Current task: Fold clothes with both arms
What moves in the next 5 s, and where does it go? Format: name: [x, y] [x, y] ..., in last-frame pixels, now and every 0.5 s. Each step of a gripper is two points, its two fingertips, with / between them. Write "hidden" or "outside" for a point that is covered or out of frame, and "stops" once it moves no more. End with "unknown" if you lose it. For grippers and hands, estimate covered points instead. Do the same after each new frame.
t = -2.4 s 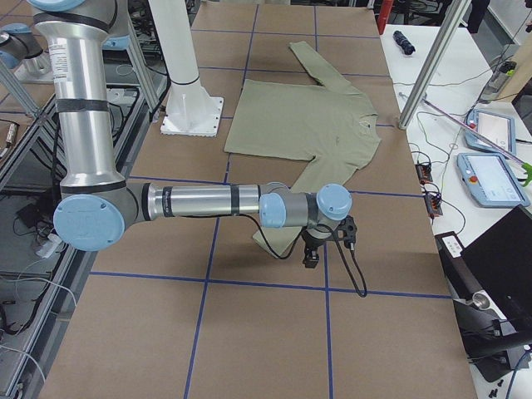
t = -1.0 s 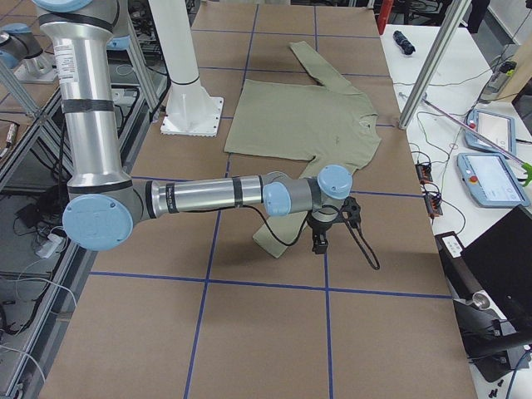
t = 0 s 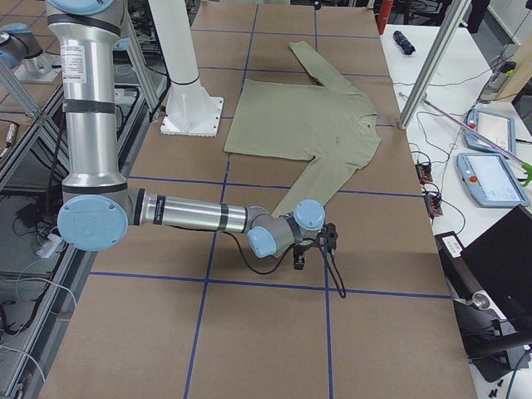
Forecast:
olive green long-sleeve shirt: [309, 131] [309, 131] [309, 131] [309, 131] [309, 131] [309, 129] [309, 126] [309, 124] [308, 121] stops
robot's right gripper: [297, 239]/[296, 264] [282, 242]/[279, 265] [280, 246]/[278, 260] [279, 252]/[279, 252] [280, 242]/[280, 242] [292, 212]/[292, 212] [316, 170]/[316, 171] [334, 133]/[334, 133] [349, 93]/[349, 93] [338, 77]/[338, 77] [330, 66]/[330, 67]

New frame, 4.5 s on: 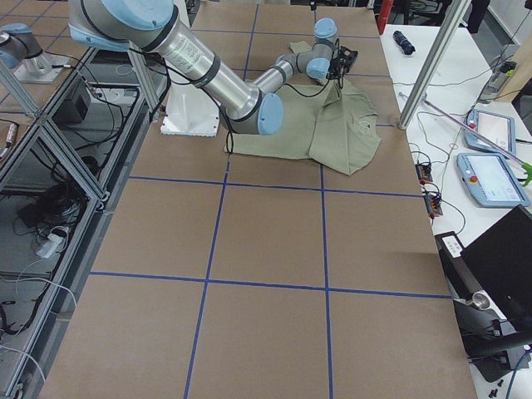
robot's left gripper: [314, 11]/[313, 12] [314, 12]/[312, 12] [313, 12]/[312, 12] [313, 12]/[311, 13] [313, 14]/[311, 14] [316, 19]/[315, 22] [315, 27]/[316, 31] [310, 36]/[311, 40] [307, 39]/[307, 44] stops
robot's right gripper: [339, 78]/[339, 78] [331, 67]/[331, 67] [328, 63]/[328, 63] [331, 66]/[331, 66] [335, 53]/[330, 66] [346, 65]/[338, 83] [351, 85]/[342, 104] [349, 100]/[340, 118] [349, 119]/[340, 139] stops

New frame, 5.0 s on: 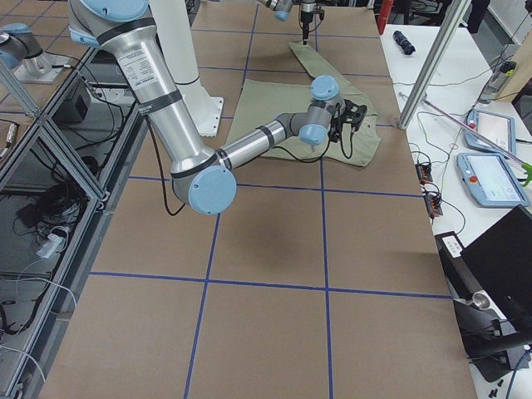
robot's left gripper: [304, 41]/[304, 46] [303, 42]/[303, 46] [302, 44]/[302, 45] [303, 44]/[303, 44] [317, 44]/[317, 44] [324, 58]/[324, 58] [336, 92]/[336, 92] [330, 115]/[330, 115] [321, 126]/[321, 126] stops
robot's right gripper: [349, 119]/[340, 139] [349, 118]/[340, 138] [349, 117]/[340, 137] [351, 120]/[341, 141] [350, 131]/[340, 151] [346, 139]/[336, 160] [342, 145]/[333, 166] [341, 149]/[332, 170] [339, 151]/[331, 173] stops

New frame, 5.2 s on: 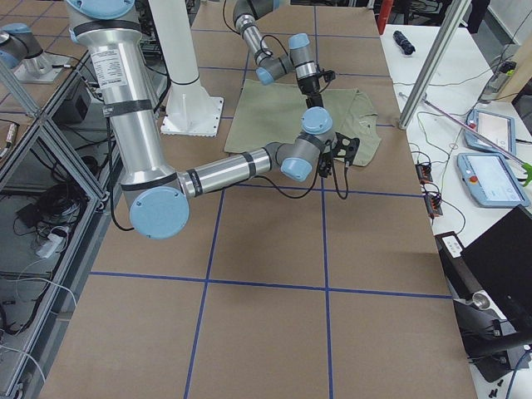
robot's left gripper: [317, 124]/[321, 123] [315, 104]/[319, 102] [311, 80]/[314, 77] [301, 64]/[304, 60] [297, 62]/[299, 57] [297, 63]/[299, 58] [297, 64]/[300, 60] [298, 64]/[300, 60] [298, 65]/[300, 60] [297, 64]/[300, 60] [288, 69]/[292, 69]
robot's right gripper: [337, 152]/[329, 173] [313, 147]/[304, 166] [279, 138]/[269, 156] [257, 136]/[246, 153] [244, 138]/[232, 153] [243, 137]/[230, 150] [237, 139]/[225, 152] [234, 141]/[222, 152] [232, 144]/[224, 152] [227, 148]/[227, 149] [226, 146]/[226, 147]

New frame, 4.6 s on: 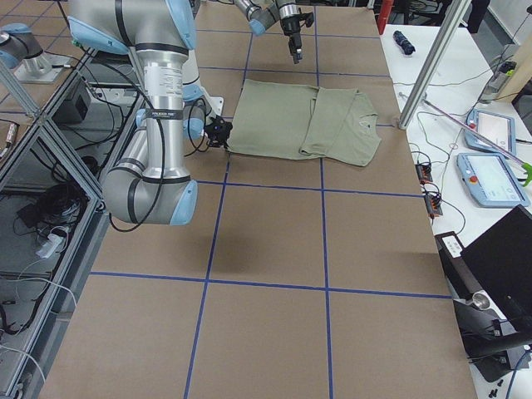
robot's left gripper: [297, 65]/[300, 61] [282, 71]/[286, 72] [263, 73]/[267, 77] [257, 71]/[261, 76] [248, 75]/[252, 81] [247, 78]/[249, 84] [247, 80]/[249, 84] [247, 80]/[248, 84] [247, 82]/[247, 82] [245, 80]/[245, 80] [233, 77]/[233, 77]

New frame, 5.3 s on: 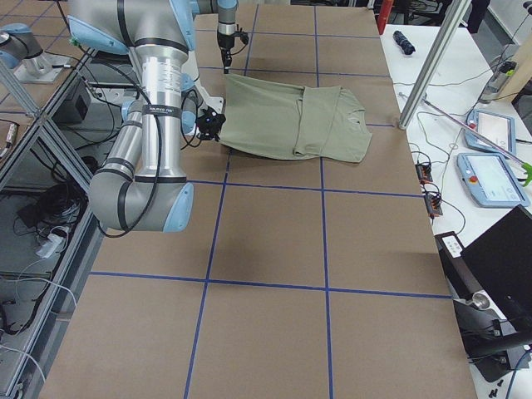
olive green long-sleeve shirt: [293, 120] [297, 120] [305, 121] [312, 122] [319, 122] [324, 122] stops
robot's left gripper: [227, 75]/[227, 75] [232, 68]/[232, 68] [261, 65]/[261, 65] [289, 69]/[289, 69] [314, 70]/[314, 70] [329, 66]/[329, 66] [338, 70]/[338, 70] [343, 76]/[343, 76] stops
robot's right gripper: [218, 140]/[218, 141] [230, 135]/[229, 135] [254, 131]/[254, 131] [288, 133]/[287, 133] [319, 139]/[318, 140] [337, 143]/[337, 143] [343, 148]/[343, 149] [346, 152]/[345, 152] [352, 152]/[351, 152] stops

